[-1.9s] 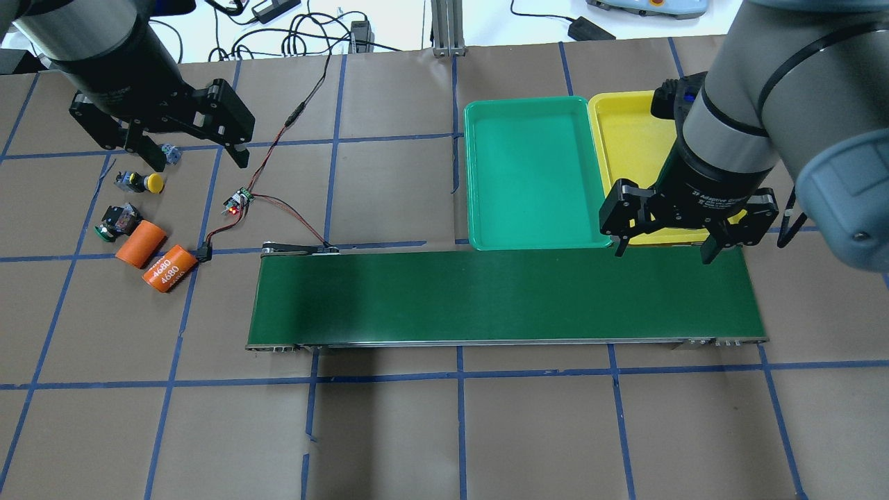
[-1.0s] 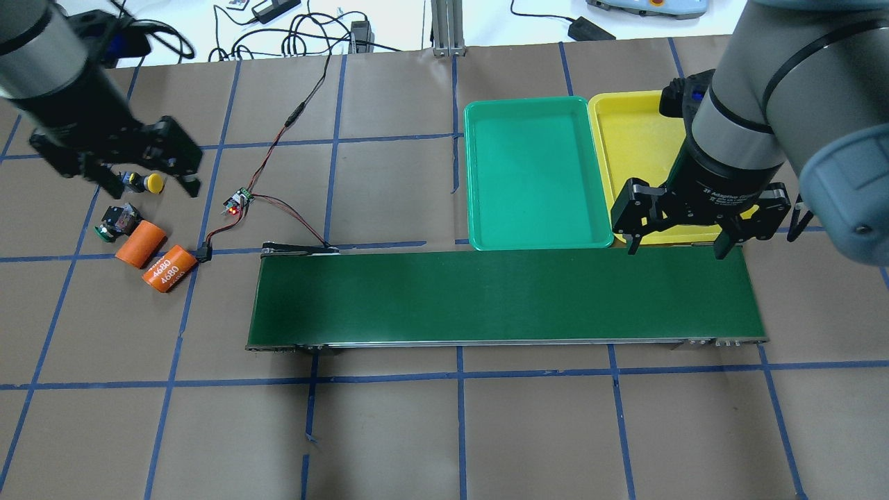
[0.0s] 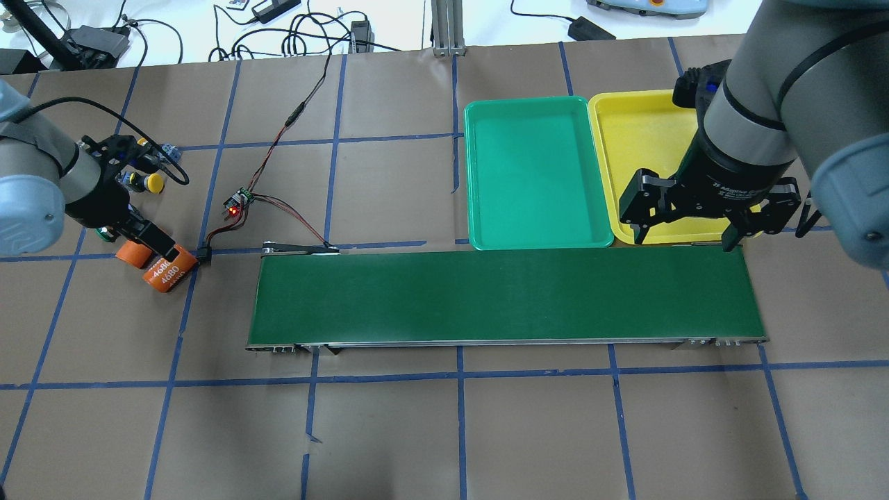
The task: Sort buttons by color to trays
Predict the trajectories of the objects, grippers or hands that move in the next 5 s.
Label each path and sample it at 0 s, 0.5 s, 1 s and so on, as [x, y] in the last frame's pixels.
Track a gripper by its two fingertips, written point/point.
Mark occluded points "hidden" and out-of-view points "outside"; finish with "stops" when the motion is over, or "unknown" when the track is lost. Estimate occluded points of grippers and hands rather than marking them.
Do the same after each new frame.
orange cylinder marked 4680: [169, 268] [170, 269] [174, 271] [175, 260] [265, 259] [301, 274] [320, 282] [336, 291] [352, 301] [361, 296] [371, 290]
robot's left gripper: [143, 241]/[177, 264] [162, 251]/[190, 277] [174, 260]/[191, 277] [190, 243]/[205, 260] [276, 246]/[287, 269] [308, 265]/[317, 289] [265, 228]/[286, 271] [149, 218]/[177, 250] [105, 231]/[140, 252] [113, 237]/[149, 254] [129, 246]/[154, 257]
robot's right gripper: [643, 235]/[723, 243] [644, 234]/[725, 242] [647, 236]/[729, 244] [646, 237]/[728, 245] [647, 241]/[729, 249] [648, 247]/[730, 255] stops

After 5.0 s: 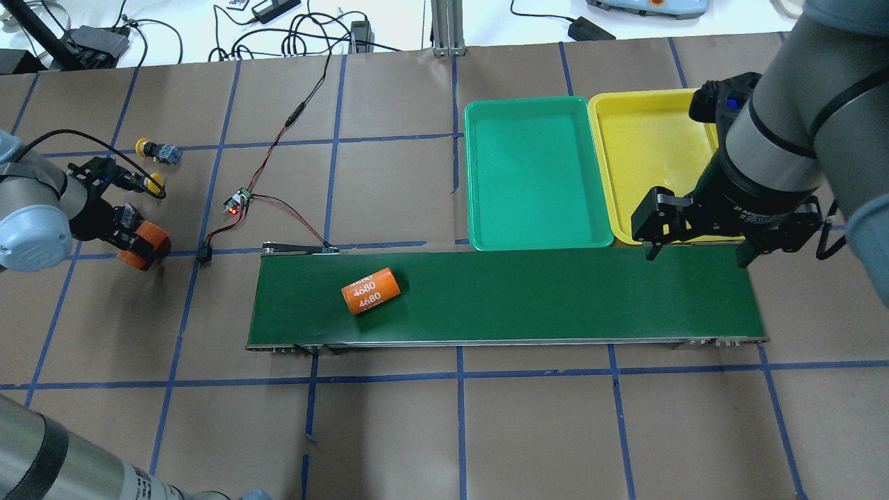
orange cylinder marked 4680: [371, 290] [376, 292] [392, 292] [405, 292] [416, 292] [428, 292] [440, 292] [451, 291] [460, 290] [470, 290] [481, 290]
plain orange cylinder: [143, 244] [152, 246] [197, 247] [251, 262] [299, 284] [321, 295] [333, 299] [343, 296] [353, 296] [362, 295] [373, 294]
robot's left gripper: [126, 245]/[155, 258] [134, 236]/[153, 245] [170, 234]/[186, 251] [246, 261]/[254, 285] [294, 277]/[300, 302] [306, 272]/[315, 304] [235, 233]/[252, 276] [123, 198]/[148, 232] [97, 202]/[132, 218] [105, 210]/[141, 222] [121, 217]/[143, 224]
robot's right gripper: [652, 252]/[735, 259] [652, 255]/[734, 262] [651, 257]/[733, 265] [651, 257]/[734, 265] [652, 259]/[735, 267] [652, 260]/[736, 267] [653, 262]/[736, 269] [653, 266]/[736, 273] [652, 272]/[735, 279] stops

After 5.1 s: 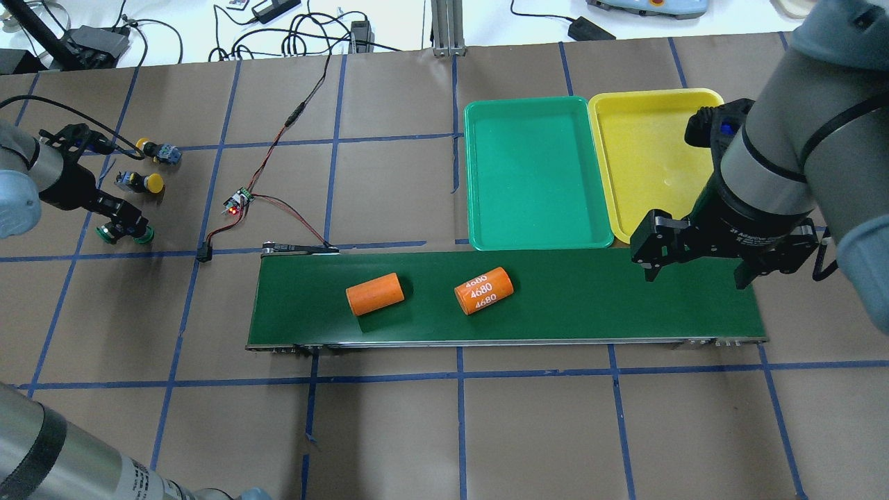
orange cylinder marked 4680: [483, 290] [496, 289] [508, 289] [521, 289] [532, 289] [543, 289] [554, 289] [566, 288] [578, 287] [589, 287] [601, 287]
plain orange cylinder: [375, 294] [388, 293] [400, 293] [412, 293] [423, 293] [434, 293] [446, 293] [457, 292] [468, 292] [479, 292] [491, 292]
green push button: [133, 224] [150, 215] [219, 238] [294, 266] [309, 274] [324, 282] [343, 290] [377, 297] [398, 300] [409, 299] [420, 299]
robot's left gripper: [122, 216]/[141, 222] [151, 207]/[173, 211] [240, 235]/[267, 236] [283, 261]/[311, 258] [297, 272]/[325, 266] [304, 279]/[350, 269] [327, 281]/[381, 268] [369, 281]/[421, 264] [270, 241]/[320, 233] [118, 218]/[165, 225] [98, 196]/[131, 216]

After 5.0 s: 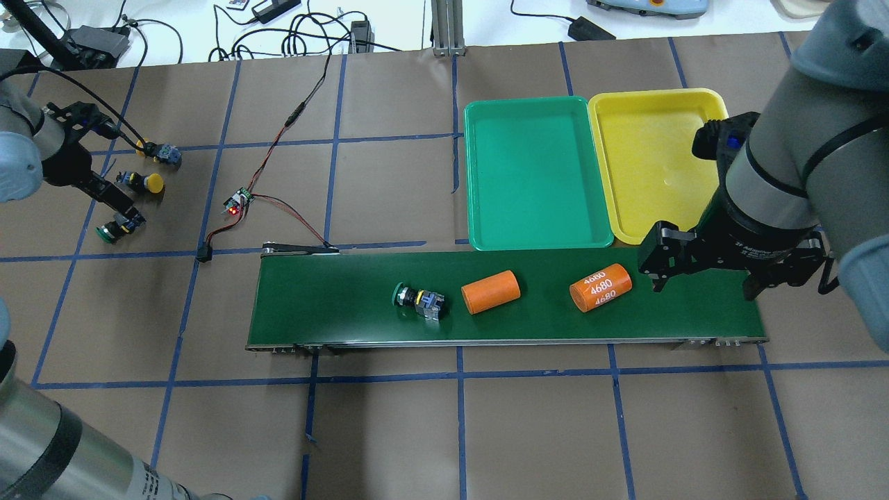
orange cylinder marked 4680: [600, 287] [611, 287] [623, 287] [636, 287] [649, 286] [660, 286] [673, 286] [686, 286] [699, 285] [712, 285] [723, 285]
plain orange cylinder: [490, 292] [502, 292] [513, 290] [526, 290] [538, 290] [549, 290] [561, 290] [574, 290] [586, 290] [598, 289] [609, 289]
green push button: [420, 299] [431, 299] [443, 299] [455, 299] [467, 299] [478, 298] [491, 297] [503, 297] [515, 297] [526, 297] [538, 297]
green push button: [119, 225] [119, 225] [129, 231] [203, 256] [277, 280] [326, 294] [344, 295] [357, 294] [368, 294] [379, 293] [391, 293]
robot's left gripper: [96, 196]/[131, 215] [113, 209]/[139, 231] [126, 223]/[140, 233] [168, 232]/[187, 236] [275, 271]/[298, 271] [323, 291]/[347, 287] [263, 240]/[316, 232] [124, 185]/[173, 178] [95, 164]/[140, 159] [106, 174]/[149, 171] [119, 184]/[158, 184]
robot's right gripper: [659, 283]/[742, 291] [659, 284]/[742, 292] [659, 284]/[742, 292] [661, 258]/[744, 266] [661, 251]/[745, 261] [652, 249]/[734, 261] [658, 256]/[741, 268] [663, 261]/[742, 289] [660, 234]/[725, 281] [631, 227]/[674, 284] [610, 226]/[643, 284]

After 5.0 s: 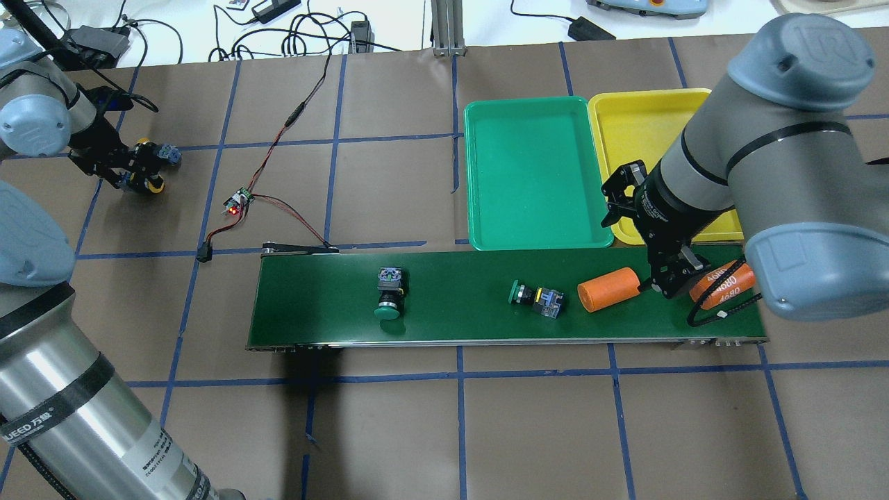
orange cylinder marked 4680: [722, 285] [731, 285] hidden [760, 285] [798, 283] [796, 269] [793, 258] stops
plain orange cylinder: [608, 289] [619, 289] [632, 289] [647, 289] [661, 287] [668, 287] [676, 287] [686, 287] [697, 287] [705, 287] [718, 286]
green push button: [538, 297] [548, 297] [559, 297] [571, 297] [581, 297] [589, 291] [594, 275] [592, 219] [571, 167] [561, 174] [561, 174]
green push button: [390, 293] [400, 293] [410, 293] [421, 292] [433, 292] [444, 292] [454, 292] [463, 292] [474, 292] [481, 292] [493, 292]
yellow push button: [140, 182] [154, 175] [212, 180] [295, 252] [334, 274] [355, 286] [365, 295] [373, 296] [384, 294] [391, 294] [404, 294]
robot's left gripper: [118, 185]/[157, 184] [130, 181]/[162, 180] [193, 189]/[233, 182] [276, 261]/[320, 254] [314, 281]/[357, 275] [280, 244]/[335, 237] [173, 179]/[225, 173] [129, 132]/[172, 139] [130, 130]/[167, 141] [137, 137]/[173, 147] [147, 152]/[175, 159]
robot's right gripper: [611, 225]/[645, 284] [594, 232]/[625, 287] [574, 243]/[606, 293] [575, 252]/[604, 299] [583, 264]/[610, 309] [589, 274]/[610, 309] [607, 265]/[617, 281] [606, 199]/[617, 215] [583, 151]/[593, 166] [573, 136]/[597, 168] [587, 144]/[641, 177]

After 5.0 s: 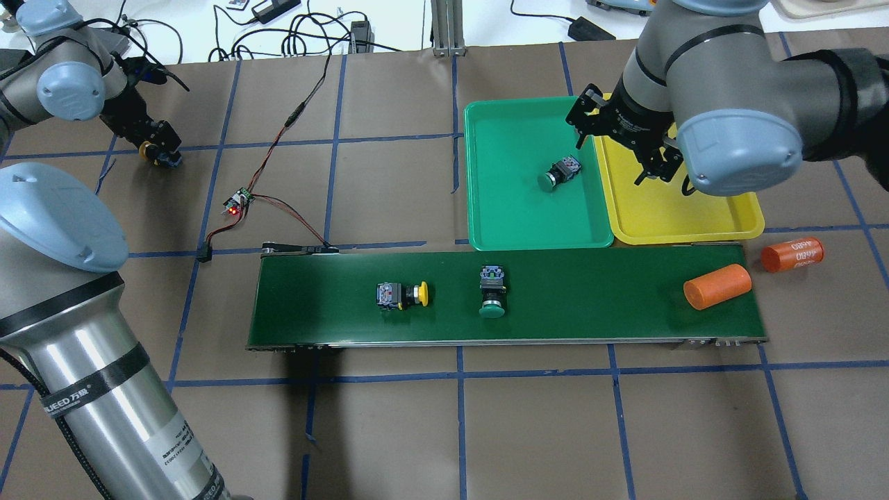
plain orange cylinder: [717, 286] [727, 286] [738, 285] [751, 285] [774, 286] [799, 281] [807, 278] stops
green push button: [492, 292] [502, 291] [512, 291] [522, 290] [532, 290] [542, 290] [552, 290] [559, 288] [557, 238] [544, 194] [527, 185]
yellow push button: [403, 294] [412, 294] [422, 294] [431, 294] [441, 294] [451, 294] [461, 294] [471, 293] [482, 293] [491, 293] [503, 293]
yellow push button: [160, 153] [207, 187] [255, 221] [295, 251] [316, 265] [336, 285] [351, 296] [361, 296] [372, 296] [382, 296] [393, 296]
robot's left gripper: [146, 152]/[174, 159] [146, 145]/[179, 147] [231, 186]/[274, 182] [282, 261]/[326, 255] [307, 279]/[349, 273] [306, 271]/[356, 262] [284, 242]/[343, 232] [244, 194]/[312, 189] [181, 161]/[254, 156] [173, 164]/[245, 157] [173, 163]/[246, 156]
robot's right gripper: [585, 143]/[638, 177] [592, 179]/[653, 203] [576, 219]/[638, 230] [564, 238]/[625, 240] [538, 247]/[596, 248] [532, 261]/[588, 262] [530, 272]/[584, 273] [545, 277]/[571, 278] [547, 238]/[571, 239] [531, 172]/[553, 174] [518, 151]/[565, 155]

